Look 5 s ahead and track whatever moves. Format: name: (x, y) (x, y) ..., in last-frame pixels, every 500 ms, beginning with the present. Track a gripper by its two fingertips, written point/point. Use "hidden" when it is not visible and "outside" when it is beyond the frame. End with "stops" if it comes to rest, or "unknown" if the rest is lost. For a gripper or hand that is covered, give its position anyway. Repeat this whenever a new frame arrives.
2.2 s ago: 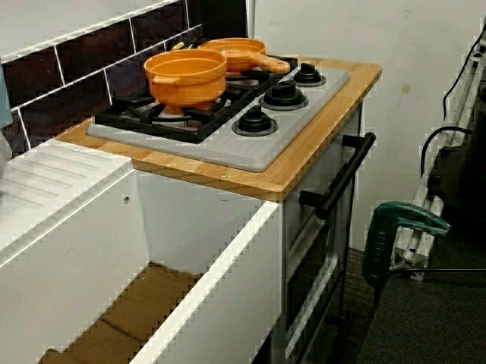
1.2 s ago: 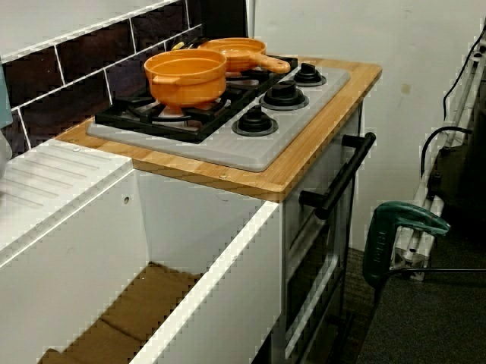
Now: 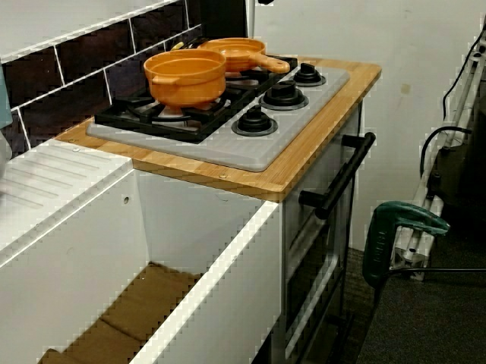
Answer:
orange pot: (186, 78) (186, 78) (186, 78) (186, 78) (184, 78) (181, 79) (177, 81) (171, 87) (175, 69) (190, 58) (205, 46)
black robot gripper: (214, 0)/(265, 4) (204, 22)/(256, 28) (198, 37)/(249, 44) (197, 42)/(247, 49) (190, 53)/(240, 60) (182, 65)/(232, 72) (184, 75)/(225, 81) (200, 79)/(220, 86) (210, 61)/(226, 67) (225, 44)/(241, 50) (239, 28)/(257, 33)

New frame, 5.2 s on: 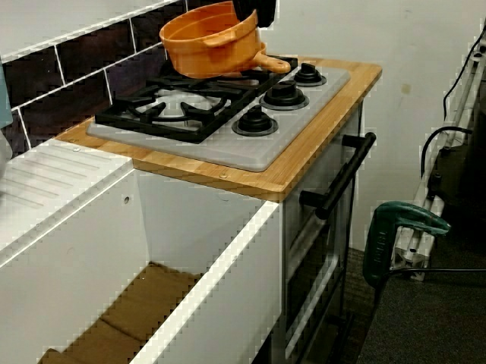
orange pot: (211, 42) (212, 38) (202, 40) (194, 40) (194, 33) (193, 26) (191, 21) (187, 20) (174, 37) (162, 54) (167, 65)
black robot gripper: (245, 21)/(264, 27) (241, 11)/(260, 14) (226, 6)/(244, 8) (215, 1)/(233, 3) (221, 1)/(238, 4) (227, 0)/(243, 4) (227, 1)/(242, 6) (223, 6)/(238, 11) (208, 23)/(224, 28) (194, 40)/(209, 46) (195, 49)/(216, 52)

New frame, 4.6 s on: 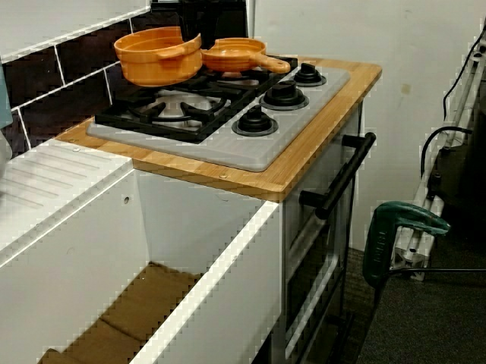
orange pot: (159, 57) (169, 67) (178, 76) (182, 80) stops
black robot gripper: (191, 43)/(207, 49) (197, 50)/(218, 53) (203, 57)/(230, 56) (204, 53)/(243, 49) (214, 42)/(260, 38) (242, 34)/(281, 32) (270, 27)/(302, 25) (265, 35)/(298, 33) (261, 44)/(293, 40) (257, 51)/(289, 46) (257, 51)/(289, 46)

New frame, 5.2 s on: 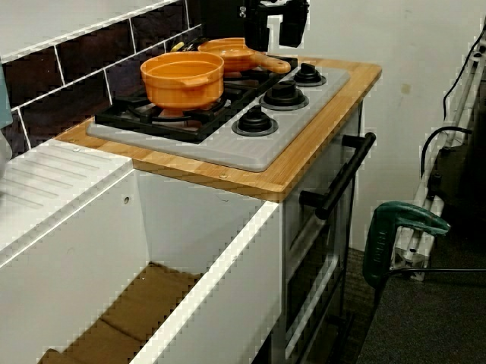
black robot gripper: (257, 51)/(289, 46) (257, 51)/(289, 46) (258, 52)/(289, 48) (258, 56)/(289, 51) (257, 60)/(287, 54) (252, 63)/(282, 57) (248, 67)/(277, 60) (249, 67)/(277, 60) (250, 68)/(278, 61) (253, 67)/(277, 60) (257, 66)/(274, 60)

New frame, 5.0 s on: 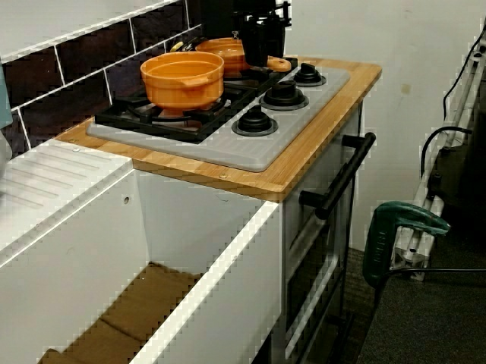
orange frying pan: (237, 55) (240, 55) (244, 54) (248, 53) (248, 49) (247, 45) (246, 40) (244, 41) (241, 43) (242, 45) (246, 47)
black robot gripper: (257, 66)/(274, 60) (259, 66)/(277, 59) (262, 67)/(281, 58) (266, 67)/(285, 57) (265, 65)/(284, 54) (263, 63)/(282, 52) (260, 61)/(280, 49) (258, 61)/(277, 50) (255, 61)/(275, 51) (256, 62)/(275, 52) (259, 62)/(278, 54)

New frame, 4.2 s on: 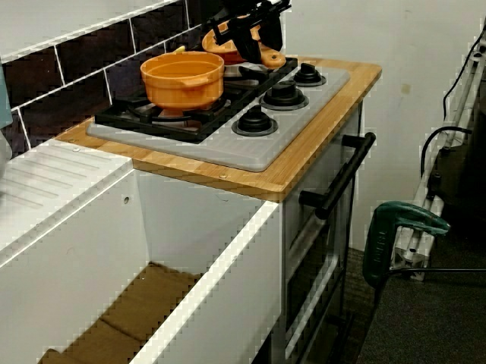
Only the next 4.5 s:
orange frying pan: (240, 43) (243, 46) (247, 48) (248, 51) (247, 53) stops
black robot gripper: (254, 61)/(273, 51) (257, 62)/(276, 53) (260, 63)/(279, 55) (259, 63)/(282, 55) (256, 63)/(285, 53) (253, 63)/(289, 52) (249, 59)/(286, 48) (241, 55)/(280, 45) (222, 54)/(263, 49) (204, 54)/(246, 53)

